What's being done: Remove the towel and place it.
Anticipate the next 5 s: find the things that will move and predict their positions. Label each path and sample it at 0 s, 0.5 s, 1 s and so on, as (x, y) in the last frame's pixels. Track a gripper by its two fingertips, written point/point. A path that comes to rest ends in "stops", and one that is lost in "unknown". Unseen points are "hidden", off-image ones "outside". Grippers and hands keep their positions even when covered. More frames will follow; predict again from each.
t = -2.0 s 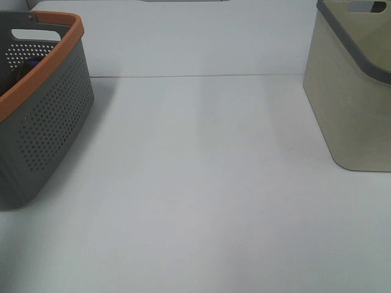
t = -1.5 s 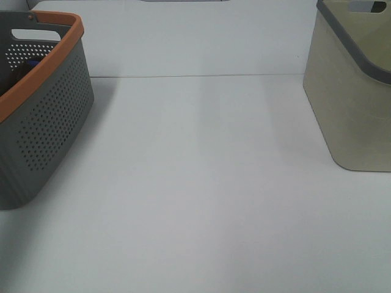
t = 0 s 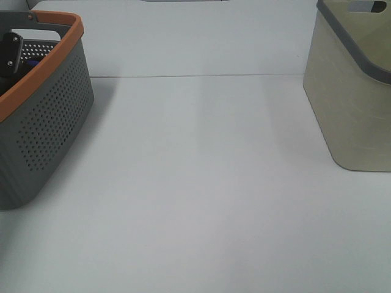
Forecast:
brown towel: (9, 92) (9, 92) (8, 91) (8, 88) (7, 83) (6, 77) (14, 69) (33, 57) (52, 46) (86, 43) (183, 53)
right gripper: outside outside outside outside outside outside outside outside outside (343, 132)/(381, 89) (316, 118)/(349, 81)

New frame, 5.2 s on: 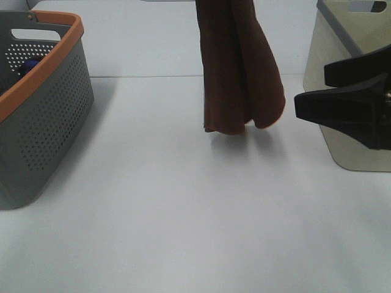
brown towel: (238, 58) (230, 78) (242, 84) (246, 84) (243, 81) (240, 84) (240, 84) (241, 84) (241, 83) (238, 77) (232, 64)
right gripper: (295, 107)/(324, 75) (261, 97)/(276, 66) (252, 95)/(265, 66) (238, 95)/(256, 68) (217, 117)/(246, 87) (213, 153)/(241, 120) (215, 157)/(240, 123) (214, 151)/(239, 124) (220, 143)/(235, 130) (260, 118)/(261, 113) (303, 71)/(301, 66)

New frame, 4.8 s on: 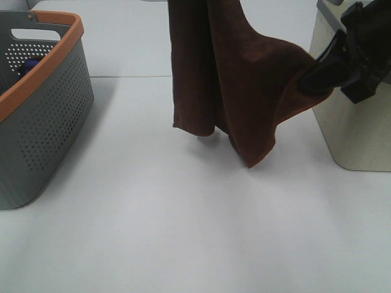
brown towel: (235, 70) (227, 55) (221, 41) (221, 52) (217, 78) (213, 102) (211, 121) (211, 139) (211, 151) stops
left gripper: outside outside outside outside outside (155, 95)/(160, 93) (136, 133)/(141, 131) (129, 165)/(134, 160) (138, 164)/(144, 154) (150, 127)/(155, 117) outside
right gripper: (301, 87)/(299, 82) (306, 46)/(305, 42) (310, 10)/(309, 6) outside outside (283, 103)/(287, 105) (281, 131)/(286, 134) (280, 181)/(290, 182) (270, 187)/(297, 180) (252, 121)/(292, 119) outside

